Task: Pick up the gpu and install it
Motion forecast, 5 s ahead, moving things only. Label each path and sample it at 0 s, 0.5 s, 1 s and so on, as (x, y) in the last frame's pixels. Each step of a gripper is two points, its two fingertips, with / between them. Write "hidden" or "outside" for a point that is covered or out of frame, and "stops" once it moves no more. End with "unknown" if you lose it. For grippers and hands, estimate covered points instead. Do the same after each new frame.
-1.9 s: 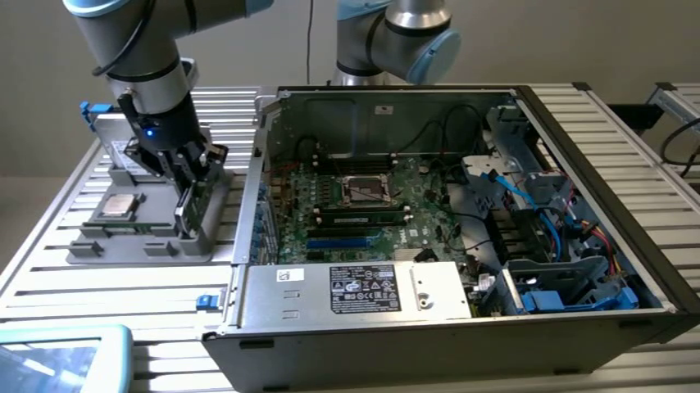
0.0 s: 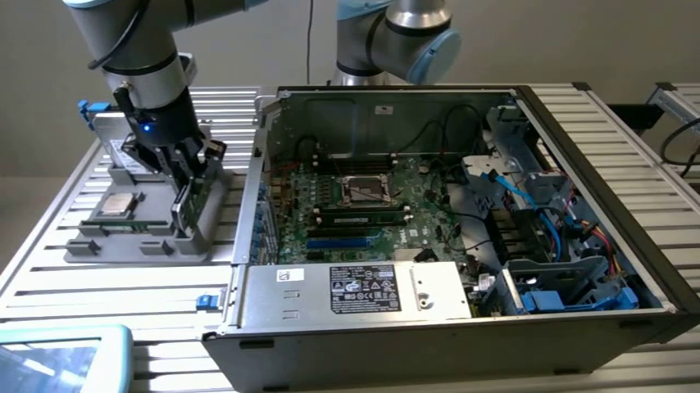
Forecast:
graphics card: (194, 194) (194, 195) (194, 196) (194, 197) (193, 198) (192, 199) (192, 200) (190, 198) (188, 194) (185, 185) (182, 174)
gripper: (196, 187)/(185, 186) (196, 188)/(185, 186) (195, 188)/(184, 187) (195, 190)/(184, 189) (195, 190)/(184, 189) (195, 190)/(183, 189) (194, 191)/(183, 190) (194, 188)/(182, 187) (192, 185)/(181, 184) (188, 175)/(176, 174) (183, 164)/(170, 163)

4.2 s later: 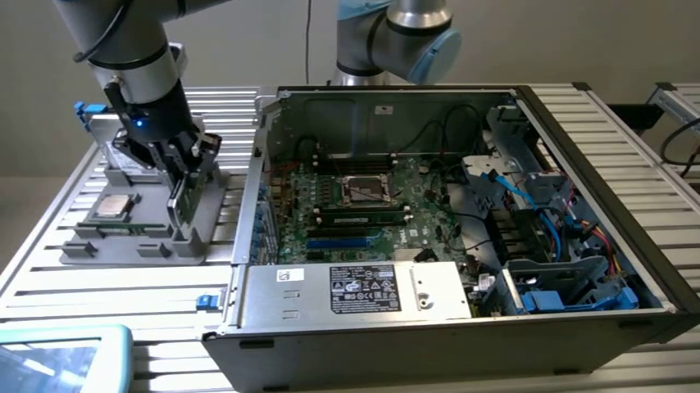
graphics card: (187, 192) (184, 181) (180, 169) (177, 157) (173, 146) (171, 136) (172, 136) (177, 126) (184, 114) (194, 105) (209, 99)
gripper: (191, 181)/(179, 180) (186, 170)/(174, 169) (181, 159)/(168, 158) (177, 146)/(164, 145) (173, 132)/(160, 131) (171, 124)/(157, 122) (171, 122)/(157, 121) (177, 112)/(163, 111) (185, 100)/(171, 99) (197, 90)/(182, 89) (212, 84)/(197, 82)

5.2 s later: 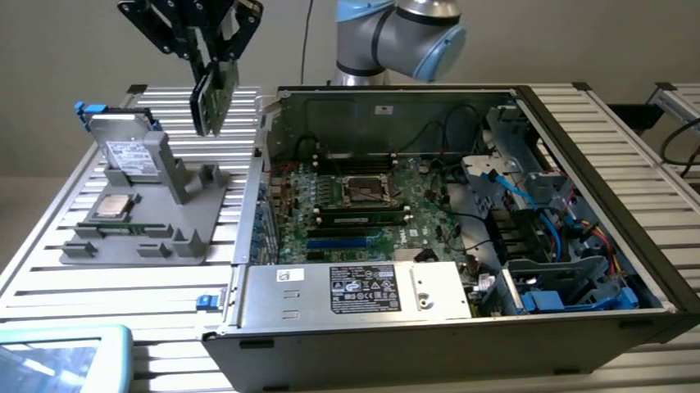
graphics card: (215, 96) (233, 93) (250, 90) (269, 87) (289, 87) (309, 86) (330, 85) (350, 84) (369, 84) (387, 84) (389, 84)
gripper: (219, 82)/(205, 80) (239, 79)/(224, 77) (258, 76)/(243, 75) (278, 75)/(263, 73) (297, 74)/(283, 72) (317, 74)/(302, 72) (336, 73)/(322, 72) (356, 73)/(341, 72) (375, 73)/(361, 72) (394, 73)/(380, 71) (398, 73)/(384, 71)

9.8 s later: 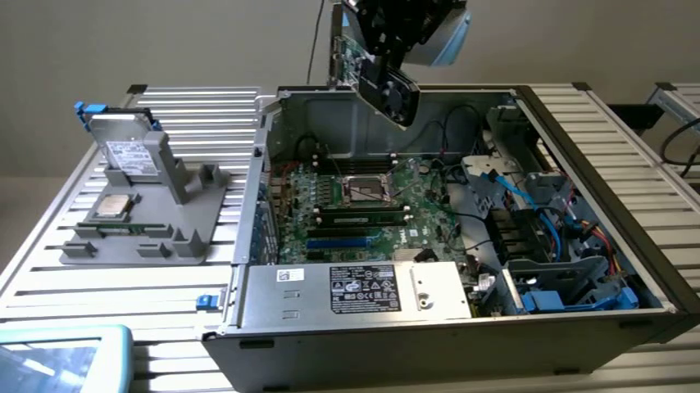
graphics card: (377, 83) (375, 83) (373, 83) (371, 84) (369, 85) (368, 87) (367, 89) (366, 91) (365, 92) stops
gripper: (386, 75)/(375, 77) (385, 75)/(374, 79) (383, 77)/(374, 80) (383, 77)/(374, 82) (383, 78)/(375, 84) (382, 79)/(376, 85) (382, 81)/(376, 86) (381, 82)/(377, 88) (381, 83)/(378, 90) stops

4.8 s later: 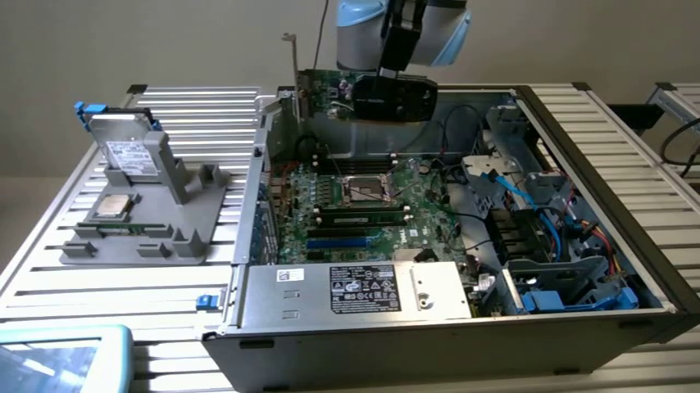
graphics card: (365, 96) (366, 97) (366, 100) (366, 105) (366, 110) (364, 116) (359, 124) (355, 131) (354, 139) (353, 145) (350, 149)
gripper: (381, 85)/(381, 92) (382, 86)/(382, 94) (382, 87)/(382, 94) (381, 90)/(381, 98) (381, 96)/(381, 104) (381, 103)/(381, 111) (378, 109)/(378, 117) (371, 117)/(371, 125) (370, 126)/(371, 135) (370, 132)/(371, 141) (366, 136)/(367, 145)

